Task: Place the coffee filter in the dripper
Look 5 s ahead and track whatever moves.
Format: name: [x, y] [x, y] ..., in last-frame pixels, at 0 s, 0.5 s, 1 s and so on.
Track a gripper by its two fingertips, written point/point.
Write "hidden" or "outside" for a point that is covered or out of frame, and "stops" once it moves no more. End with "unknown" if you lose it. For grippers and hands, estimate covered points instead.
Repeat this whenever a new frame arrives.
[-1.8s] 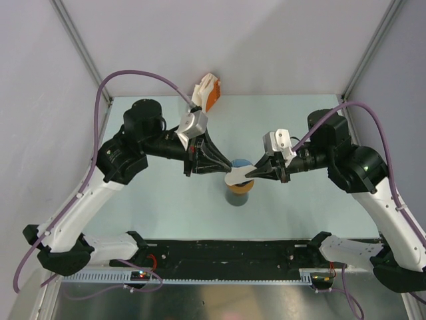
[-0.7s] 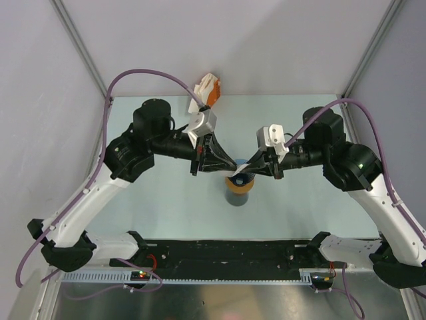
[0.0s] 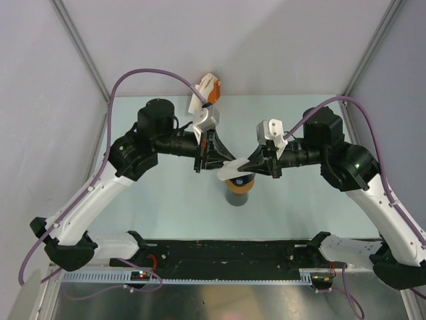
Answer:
white paper coffee filter: [234, 169] [236, 176] [235, 180] [235, 180] [235, 180] [235, 178] [234, 175] stops
robot's left gripper: [237, 162]/[237, 163] [213, 151]/[213, 172] [225, 157]/[225, 174] [229, 157]/[228, 173] [230, 159]/[230, 172] [231, 162]/[231, 177] [230, 169]/[230, 182] [229, 169]/[230, 182] [231, 159]/[232, 173] [234, 168]/[234, 175] [232, 175]/[232, 175]
robot's right gripper: [238, 168]/[238, 168] [242, 175]/[242, 175] [240, 179]/[240, 179] [240, 180]/[240, 180] [240, 179]/[240, 179] [240, 178]/[240, 178] [239, 174]/[239, 174] [239, 169]/[239, 169] [239, 173]/[239, 173] [239, 172]/[239, 172] [241, 173]/[241, 168]

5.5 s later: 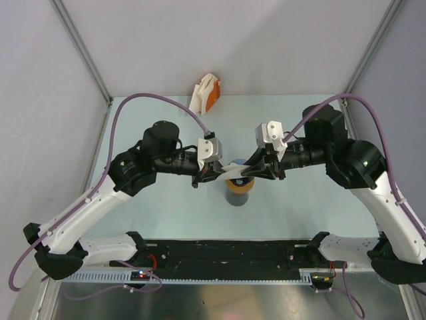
white paper coffee filter: [234, 172] [234, 169] [231, 160] [228, 154] [227, 151] [225, 151] [224, 153] [225, 155] [229, 163] [232, 166] [234, 171]
robot's left gripper: [231, 175]/[231, 175] [226, 161]/[228, 174] [223, 145]/[230, 154] [224, 151]/[230, 155] [223, 149]/[227, 147] [225, 156]/[228, 154] [226, 154]/[226, 154] [225, 154]/[226, 154] [227, 160]/[228, 161] [225, 161]/[227, 168] [225, 161]/[227, 171]
robot's right gripper: [241, 173]/[240, 168] [241, 169]/[241, 169] [240, 162]/[240, 162] [238, 150]/[238, 150] [237, 152]/[237, 152] [236, 152]/[236, 152] [237, 154]/[237, 154] [242, 158]/[242, 158] [241, 161]/[241, 161] [244, 168]/[244, 168] [244, 169]/[244, 169]

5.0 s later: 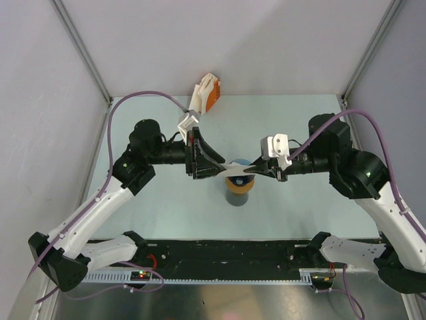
white paper coffee filter: [234, 171] [235, 167] [234, 165] [233, 166] [235, 159] [231, 154] [224, 153] [225, 151] [223, 151] [219, 152] [217, 153]
robot's left gripper: [225, 161]/[227, 171] [227, 167]/[227, 167] [224, 165]/[224, 165] [223, 160]/[223, 160] [225, 155]/[229, 164] [224, 148]/[227, 154] [226, 152]/[227, 153] stops
robot's right gripper: [244, 169]/[244, 169] [242, 171]/[242, 170] [249, 175]/[249, 168] [249, 167]/[249, 167] [249, 161]/[249, 161] [246, 157]/[246, 157] [240, 154]/[240, 154] [243, 154]/[243, 154] [241, 155]/[241, 155] [242, 158]/[242, 157] [243, 158]/[244, 151]

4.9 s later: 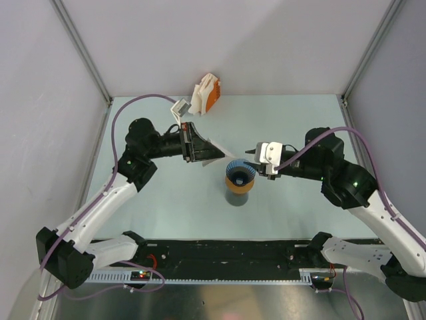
robot's left gripper: [224, 153]/[224, 153] [224, 153]/[224, 153] [224, 153]/[224, 153] [226, 153]/[226, 153] [227, 155]/[228, 157] [231, 157]/[232, 158] [232, 156]/[233, 157] [233, 156]/[233, 156] stops
robot's right gripper: [244, 161]/[245, 152] [240, 154]/[240, 153] [241, 162]/[242, 153] [239, 157]/[240, 156] [240, 155]/[240, 155] [239, 154]/[239, 154] [238, 155]/[238, 155] [246, 156]/[246, 154] [245, 157]/[245, 154] [243, 155]/[243, 155] [243, 154]/[243, 154]

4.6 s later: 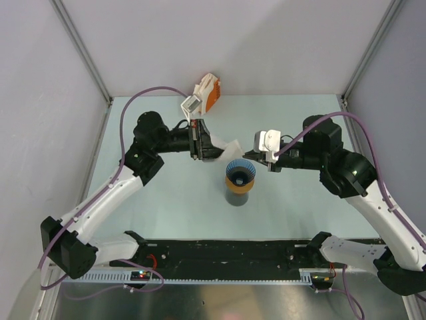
white paper coffee filter: [224, 149] [223, 150] [225, 153] [226, 155] [228, 157] [229, 155] [228, 155] [229, 158] [230, 156] [230, 152] [227, 151]
robot's left gripper: [233, 153]/[233, 153] [233, 153]/[233, 153] [228, 151]/[228, 151] [225, 151]/[225, 152] [226, 153]/[226, 154] [227, 157]/[227, 157] [224, 152]/[224, 154] [225, 156]/[225, 156] [222, 152]/[222, 154] [222, 153]/[222, 154] [222, 150]/[222, 150]
robot's right gripper: [243, 154]/[243, 154] [243, 154]/[243, 154] [247, 152]/[247, 152] [249, 153]/[249, 153] [248, 159]/[248, 159] [247, 156]/[247, 156] [249, 159]/[249, 159] [249, 156]/[249, 156] [250, 152]/[250, 152] [251, 150]/[251, 150] [246, 150]/[246, 150]

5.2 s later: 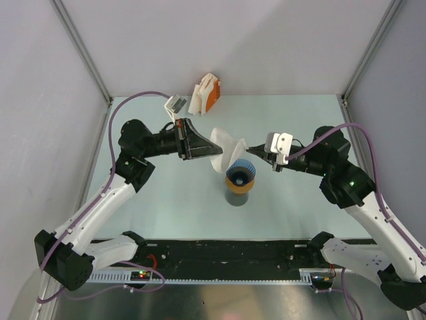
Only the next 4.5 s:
white paper coffee filter: [226, 149] [227, 149] [226, 148] [228, 143] [230, 142] [230, 141] [226, 137] [230, 114] [239, 116] [239, 117]
robot's left gripper: [222, 150]/[222, 150] [223, 149]/[222, 149] [226, 149]/[225, 149] [228, 147]/[228, 147] [222, 149]/[222, 149] [224, 147]/[221, 148] [225, 137]/[225, 137] [219, 104]/[219, 104] [226, 106]/[226, 106] [228, 107]/[228, 107]
robot's right gripper: [247, 148]/[247, 148] [245, 148]/[245, 148] [246, 147]/[246, 147] [245, 147]/[245, 147] [250, 145]/[250, 145] [249, 145]/[249, 145] [247, 153]/[251, 139] [278, 132]/[301, 117] [259, 122]/[283, 107] [246, 117]/[270, 102]

